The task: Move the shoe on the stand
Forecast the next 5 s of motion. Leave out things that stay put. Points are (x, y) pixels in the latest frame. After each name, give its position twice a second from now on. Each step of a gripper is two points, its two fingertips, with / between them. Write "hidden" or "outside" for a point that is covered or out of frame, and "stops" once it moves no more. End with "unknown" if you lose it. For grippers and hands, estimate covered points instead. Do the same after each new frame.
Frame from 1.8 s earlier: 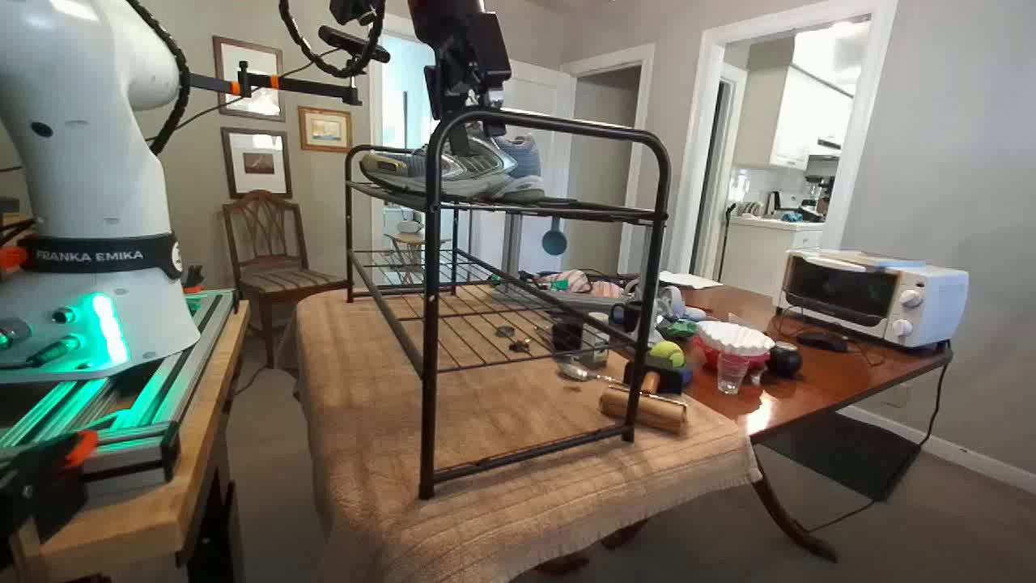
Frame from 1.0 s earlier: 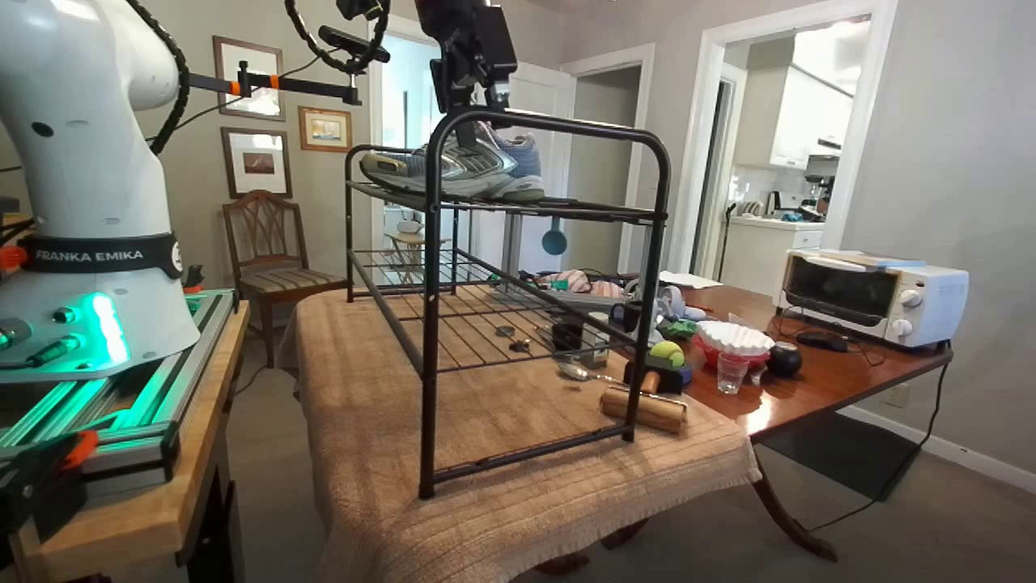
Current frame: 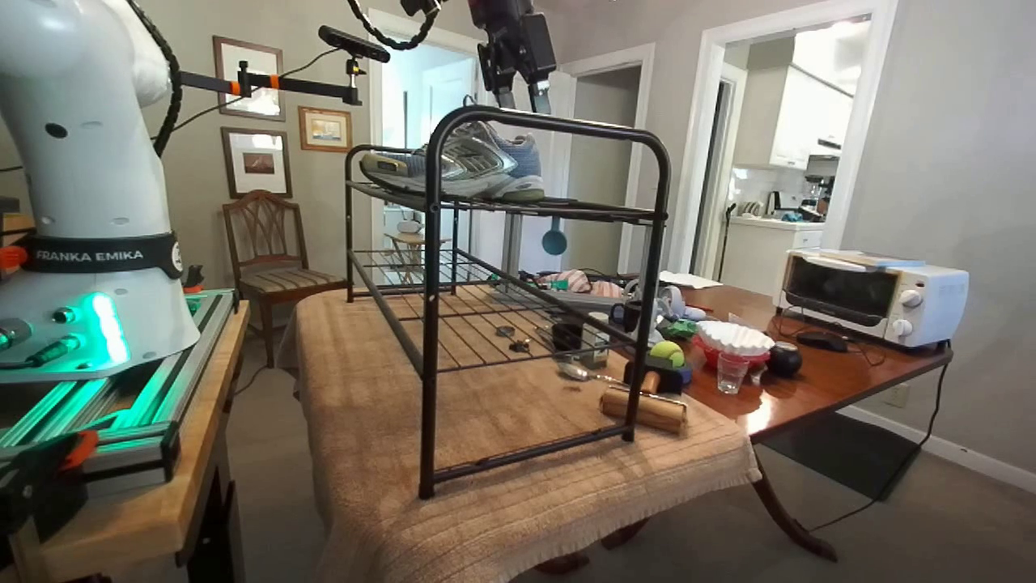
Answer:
gripper: (542, 118)/(511, 124) (542, 140)/(514, 139) (543, 146)/(515, 144) (543, 148)/(519, 146) (537, 151)/(527, 150) (537, 154)/(518, 152) (532, 166)/(517, 163) (526, 157)/(523, 157) (522, 145)/(518, 145) stops

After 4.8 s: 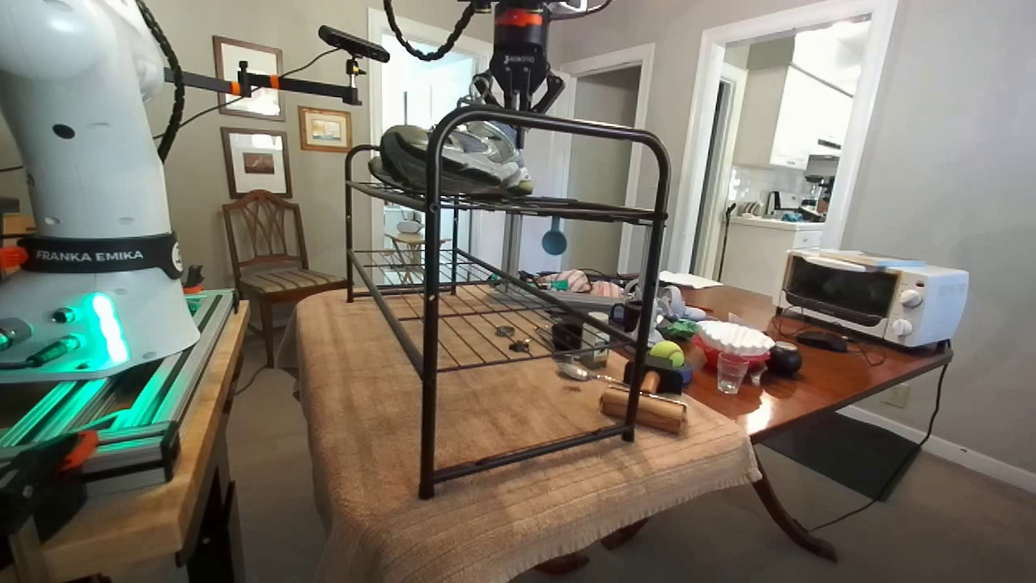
grey and blue running shoe: (458, 160) (467, 163) (476, 165) (479, 167) (479, 167) (479, 167) (479, 167) (479, 167) (479, 167) (482, 167) (490, 167)
gripper: (518, 149)/(513, 149) (517, 150)/(512, 149) (532, 146)/(515, 146) (552, 136)/(507, 136) (553, 128)/(510, 132) (533, 113)/(509, 122) (497, 106)/(494, 118) (481, 115)/(490, 127) (469, 123)/(487, 134) (469, 129)/(494, 138) (479, 142)/(493, 146)

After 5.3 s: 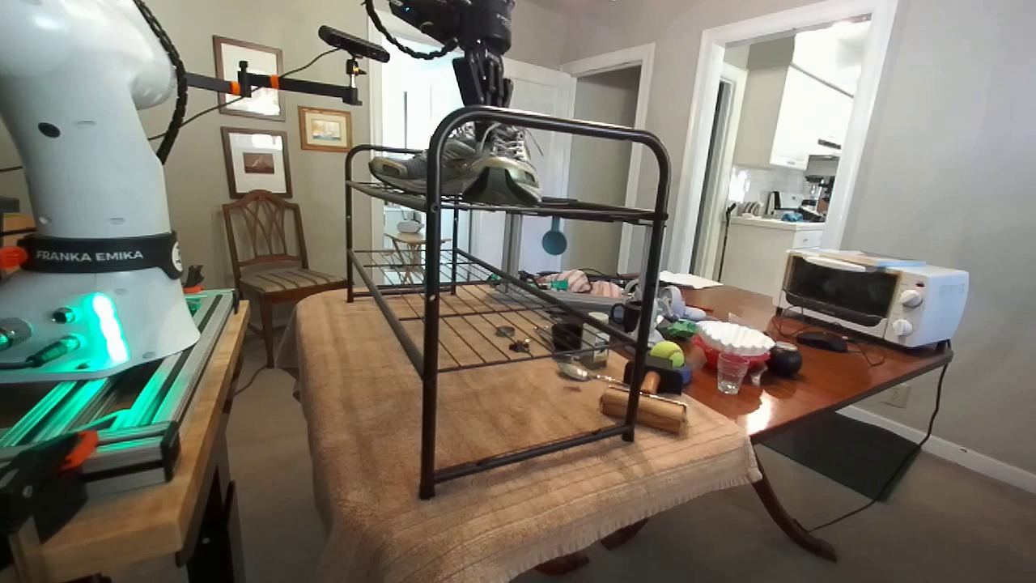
gripper: (484, 142)/(492, 145) (498, 141)/(501, 142) (501, 139)/(501, 140) (498, 135)/(495, 136) (500, 128)/(493, 129) (490, 131)/(481, 131) (492, 130)/(482, 130) (493, 131)/(483, 131) (509, 123)/(480, 124) (521, 98)/(473, 101) (511, 86)/(482, 91)

